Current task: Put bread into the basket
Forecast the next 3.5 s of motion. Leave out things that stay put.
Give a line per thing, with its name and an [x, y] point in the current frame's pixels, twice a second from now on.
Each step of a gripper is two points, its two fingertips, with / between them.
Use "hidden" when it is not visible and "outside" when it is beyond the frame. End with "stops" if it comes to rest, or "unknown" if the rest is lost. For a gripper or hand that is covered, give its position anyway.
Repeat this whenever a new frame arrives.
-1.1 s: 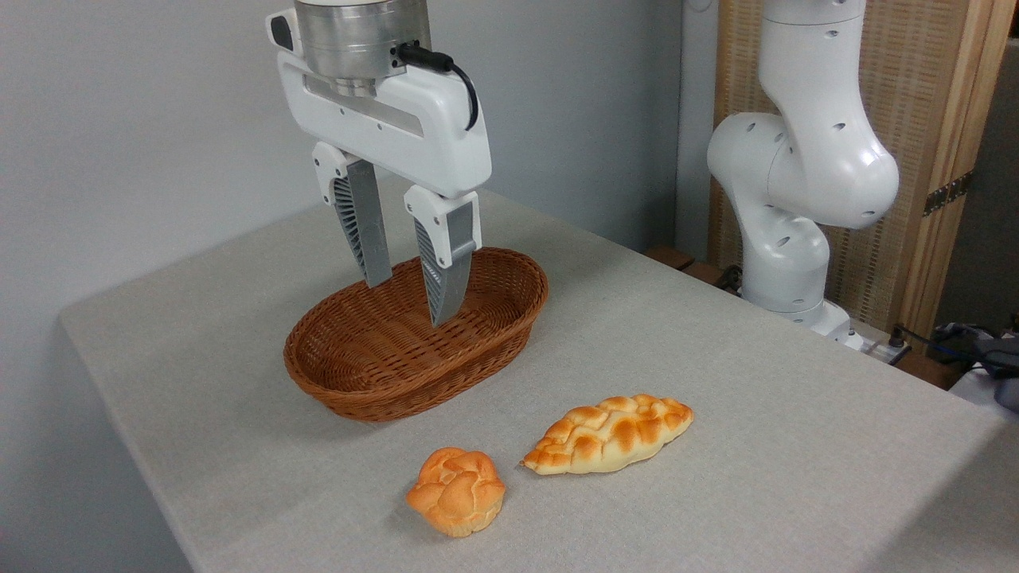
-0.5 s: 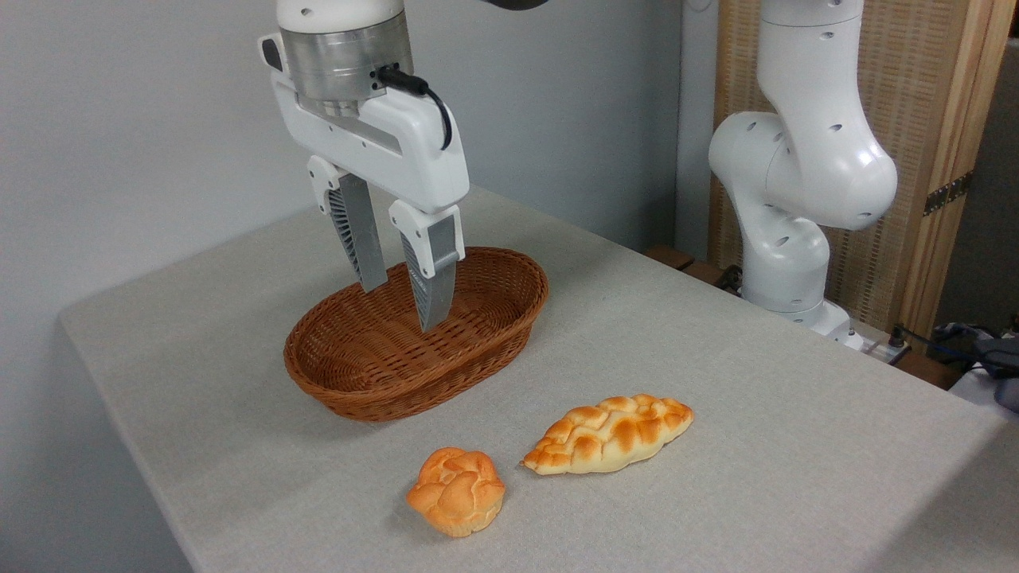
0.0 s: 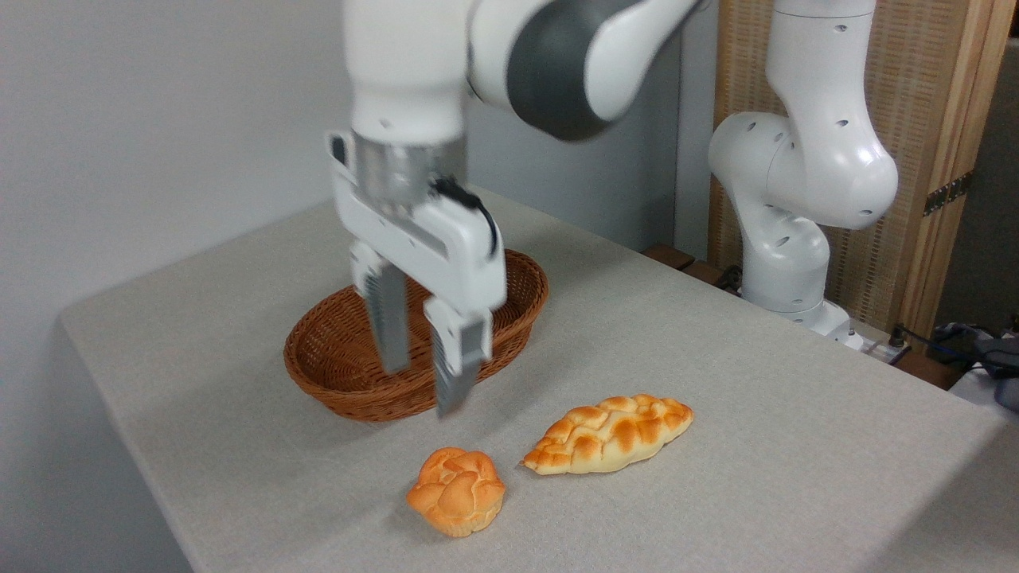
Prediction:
round knotted bread roll: [457, 490] [457, 490] [445, 471] [434, 451] [422, 431] [408, 404] [394, 377] [382, 355]
robot gripper: [395, 371]/[447, 415] [451, 447]/[494, 495] [441, 438]/[478, 479] [430, 429]/[463, 463] [420, 420]/[447, 447] [403, 389]/[426, 413] [386, 359]/[405, 378] [373, 334]/[388, 350]

